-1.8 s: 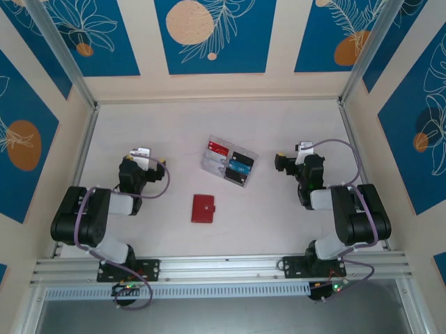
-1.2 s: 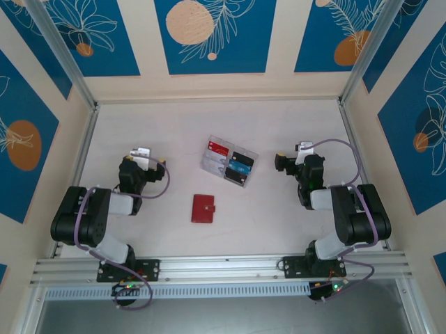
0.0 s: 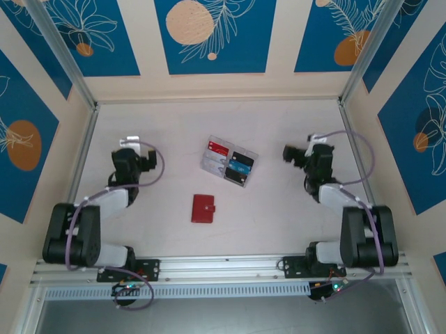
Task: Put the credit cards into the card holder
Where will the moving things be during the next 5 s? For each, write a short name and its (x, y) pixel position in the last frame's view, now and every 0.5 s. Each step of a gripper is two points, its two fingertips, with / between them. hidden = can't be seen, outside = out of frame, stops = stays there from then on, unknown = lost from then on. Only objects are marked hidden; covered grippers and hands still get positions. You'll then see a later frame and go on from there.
clear stand with credit cards: (229, 161) (229, 161) (229, 161) (230, 160) (236, 159) (242, 158) (246, 156) stops
robot's left gripper: (124, 151)/(149, 150) (133, 154)/(156, 147) (173, 193)/(183, 191) (166, 200)/(175, 198) (166, 208)/(174, 206) (169, 211)/(178, 209) (187, 205)/(196, 206) (191, 209)/(196, 210) stops
robot's right gripper: (290, 147)/(313, 151) (288, 140)/(305, 153) (215, 171)/(224, 170) (194, 176)/(198, 175) (207, 167)/(211, 166) (219, 159)/(223, 159) (209, 179)/(218, 177) (207, 202)/(218, 200) (204, 206)/(214, 204) (202, 207)/(213, 207) (206, 208)/(211, 208)

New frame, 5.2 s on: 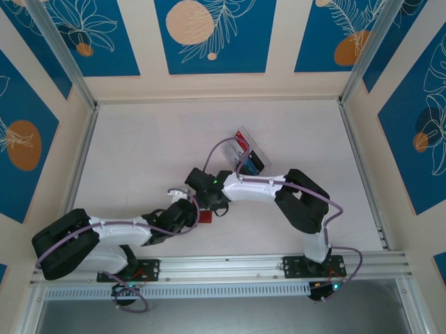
red card holder wallet: (203, 209) (204, 209) (205, 212) (206, 214) (206, 214) (206, 214) (208, 213) (211, 211) stops
robot's left gripper: (193, 210)/(194, 210) (195, 209)/(196, 209) (192, 212)/(197, 212) (193, 217)/(196, 217) (194, 217)/(196, 217) (194, 217)/(196, 217) (195, 217)/(196, 217) (200, 213)/(200, 213) stops
robot's right gripper: (208, 206)/(208, 206) (207, 205)/(211, 205) (207, 211)/(215, 209) (206, 209)/(215, 207) (204, 215)/(212, 212) (205, 214)/(214, 211) (211, 211)/(211, 211) (229, 209)/(232, 209) (220, 202)/(228, 202) (230, 205)/(230, 205) (227, 208)/(230, 207)

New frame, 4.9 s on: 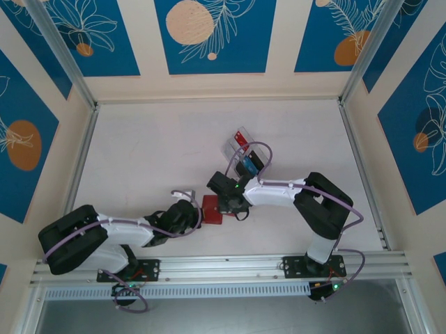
red card holder wallet: (213, 209) (215, 209) (216, 209) (216, 209) (217, 209) (220, 208) (218, 205) (214, 203) (222, 203) (229, 203) (225, 204)
robot's left gripper: (201, 212)/(201, 212) (204, 211)/(204, 211) (205, 211)/(207, 211) (205, 212)/(207, 212) (206, 212)/(207, 212) (209, 211)/(211, 211) (192, 213)/(202, 214) (164, 224)/(174, 223) (158, 226)/(168, 224) stops
robot's right gripper: (228, 207)/(230, 207) (225, 209)/(231, 208) (215, 205)/(224, 205) (219, 207)/(228, 207) (216, 204)/(224, 204) (217, 205)/(221, 205) (229, 202)/(229, 202) (208, 203)/(209, 203) (219, 201)/(219, 200) (219, 204)/(222, 202) (207, 214)/(217, 209)

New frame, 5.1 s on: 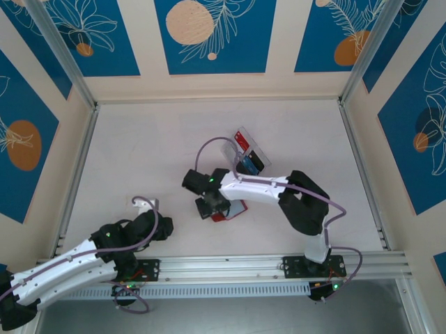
robot's left gripper: (159, 223)/(169, 222) (176, 210)/(188, 211) (197, 210)/(202, 210) (211, 207)/(211, 207) (212, 211)/(212, 211) stops
robot's right gripper: (207, 213)/(217, 208) (204, 212)/(215, 210) (204, 205)/(216, 208) (207, 201)/(217, 206) (208, 200)/(219, 204) (218, 188)/(229, 188) (231, 196)/(240, 194) (231, 197)/(238, 196) (229, 198)/(230, 198) (216, 200)/(224, 199) (216, 191)/(227, 190)

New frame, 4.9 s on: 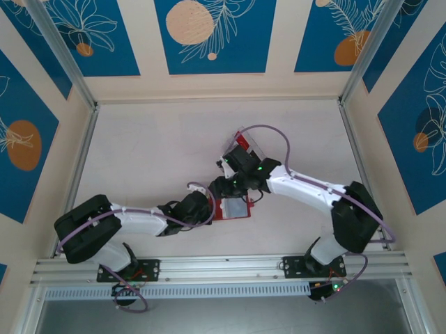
robot's left gripper: (213, 211)/(213, 211) (213, 211)/(213, 211) (213, 211)/(213, 211) (213, 211)/(213, 211) (213, 211)/(213, 211) (205, 215)/(210, 216) (204, 220)/(206, 220) (210, 217)/(210, 217) stops
robot's right gripper: (212, 195)/(222, 194) (232, 195)/(243, 193) (235, 195)/(242, 194) (232, 195)/(232, 194) (219, 195)/(223, 195) (216, 197)/(223, 197) (215, 198)/(224, 199) (225, 201)/(235, 200) (229, 204)/(239, 203) (229, 205)/(232, 204) (230, 204)/(230, 204)

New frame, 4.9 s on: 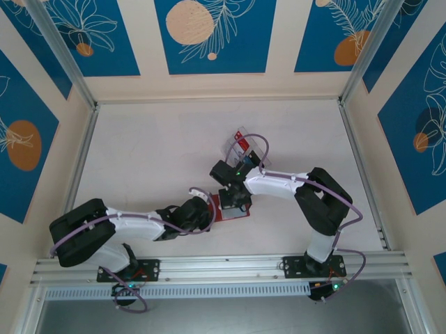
robot's left gripper: (212, 216)/(212, 216) (212, 216)/(212, 216) (208, 217)/(213, 219) (207, 219)/(217, 225) (194, 213)/(209, 220) (193, 210)/(210, 214) (204, 199)/(218, 202) (204, 204)/(216, 207) stops
robot's right gripper: (231, 204)/(232, 204) (224, 204)/(225, 204) (219, 204)/(225, 205) (213, 202)/(225, 204) (212, 202)/(226, 204) (216, 188)/(230, 188) (246, 165)/(255, 166) (254, 153)/(259, 153) (257, 157)/(262, 157) (256, 158)/(261, 157) (253, 158)/(257, 157)

